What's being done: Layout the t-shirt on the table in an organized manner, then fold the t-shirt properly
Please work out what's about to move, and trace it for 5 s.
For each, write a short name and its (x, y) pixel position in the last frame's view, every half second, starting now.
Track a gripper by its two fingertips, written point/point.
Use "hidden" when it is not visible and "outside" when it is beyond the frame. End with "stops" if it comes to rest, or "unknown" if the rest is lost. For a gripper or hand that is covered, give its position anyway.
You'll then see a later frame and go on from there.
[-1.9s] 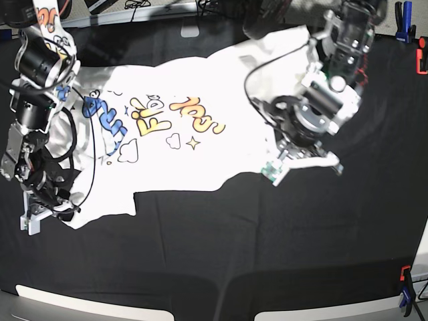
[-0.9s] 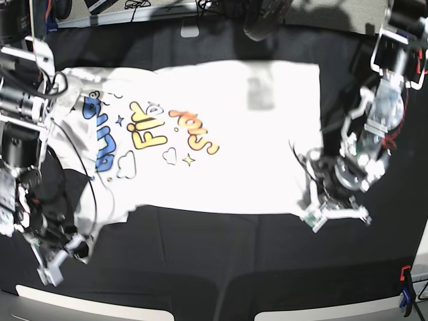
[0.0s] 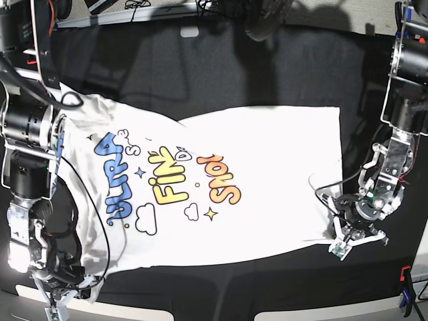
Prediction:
robot's left gripper: (341, 236)/(341, 236) (346, 242)/(346, 242) (346, 242)/(345, 241) (344, 244)/(344, 244) (365, 246)/(354, 240) (362, 247)/(351, 242) (325, 208)/(314, 197) (329, 182)/(320, 173) (331, 175)/(322, 168) (323, 164)/(315, 156) (314, 176)/(313, 176)
robot's right gripper: (82, 292)/(82, 292) (77, 298)/(77, 298) (87, 301)/(70, 299) (89, 294)/(73, 292) (90, 287)/(73, 285) (107, 279)/(92, 281) (85, 207)/(69, 212) (39, 184)/(23, 186) (40, 185)/(23, 187) (40, 185)/(23, 187) (45, 185)/(28, 188)

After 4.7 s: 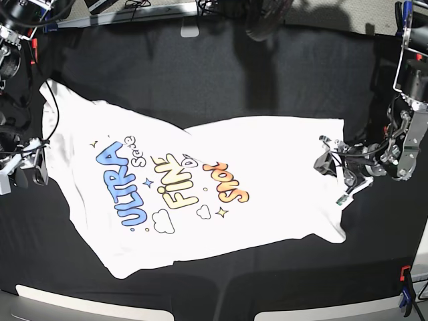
white printed t-shirt: (191, 185) (191, 184) (191, 184) (191, 184) (192, 183) (192, 181) (193, 180) (195, 179) (196, 178) (196, 175) (197, 173)
robot's left gripper: (316, 162)/(316, 161) (309, 185)/(309, 185) (312, 171)/(308, 166) (323, 177)/(322, 177) (307, 147)/(306, 147) (305, 84)/(305, 84) stops
robot's right gripper: (41, 184)/(24, 186) (48, 185)/(31, 188) (48, 185)/(31, 188) (48, 185)/(31, 188) (51, 168)/(34, 172) (59, 122)/(41, 130) (80, 128)/(65, 132) (95, 138)/(80, 144) (96, 139)/(95, 140) (97, 127)/(96, 127) (97, 125)/(96, 126)

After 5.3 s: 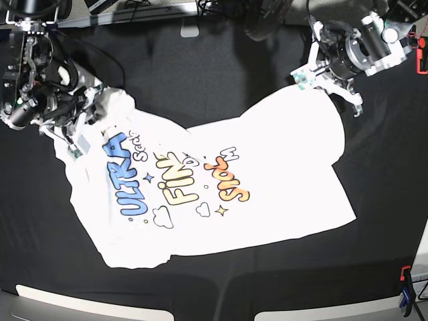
robot's right gripper: (99, 119)/(95, 122) (103, 126)/(103, 126) (95, 85)/(82, 95) (74, 59)/(61, 64) (105, 62)/(98, 65) (81, 137)/(69, 139) (94, 127)/(82, 129) (127, 110)/(116, 113) (151, 99)/(143, 104) (167, 50)/(156, 65) (152, 46)/(137, 60)

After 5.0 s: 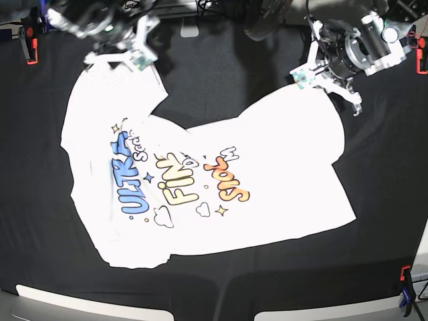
white printed t-shirt: (196, 165) (196, 165) (195, 165) (195, 163) (197, 153) (201, 142) (207, 132) (208, 124) stops
robot's left gripper: (305, 82)/(304, 82) (305, 82)/(305, 82) (305, 82)/(305, 82) (318, 93)/(318, 93) (337, 59)/(337, 59) (361, 44)/(361, 44) (379, 35)/(378, 34) (379, 22)/(378, 21) stops
robot's right gripper: (152, 46)/(137, 60) (143, 43)/(128, 53) (128, 45)/(112, 54) (92, 49)/(92, 50) (56, 46)/(56, 47) (50, 35)/(50, 35) (51, 22)/(50, 22) (50, 8)/(50, 8) (50, 4)/(50, 4) outside (74, 27)/(63, 43)

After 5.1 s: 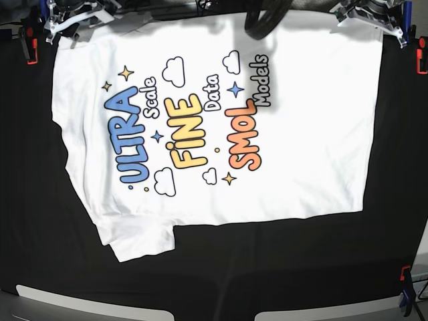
white printed t-shirt: (209, 122) (209, 122) (209, 122) (209, 122) (209, 123) (211, 129) (213, 139) (213, 149) (212, 154) stops
robot's left gripper: (378, 22)/(378, 22) (378, 22)/(378, 21) (378, 22)/(378, 21) (378, 22)/(378, 21) (378, 22)/(378, 22) (383, 37)/(383, 36) (370, 85)/(370, 85) (376, 116)/(376, 116) (383, 118)/(382, 117) (374, 138)/(374, 138) (384, 128)/(384, 128)
robot's right gripper: (80, 25)/(69, 42) (70, 19)/(60, 36) (77, 31)/(66, 48) (68, 35)/(68, 35) (75, 49)/(75, 49) (67, 82)/(67, 82) (67, 120)/(67, 120) (72, 136)/(72, 136) (52, 146)/(51, 146) (65, 143)/(64, 143) (67, 150)/(67, 150)

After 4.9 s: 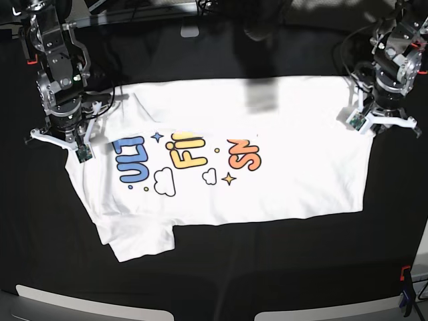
robot's left gripper: (380, 133)/(380, 133) (369, 130)/(369, 129) (380, 137)/(366, 127) (382, 134)/(368, 125) (379, 134)/(367, 126) (363, 130)/(349, 122) (367, 117)/(355, 109) (377, 116)/(366, 108) (377, 116)/(367, 108) (393, 150)/(380, 142) (375, 142)/(363, 132)
robot's right gripper: (67, 150)/(66, 150) (66, 146)/(66, 147) (81, 142)/(64, 151) (121, 96)/(107, 113) (126, 117)/(109, 129) (101, 118)/(83, 122) (101, 125)/(84, 127) (82, 111)/(65, 114) (63, 133)/(45, 136) (59, 173)/(41, 174) (79, 149)/(62, 156)

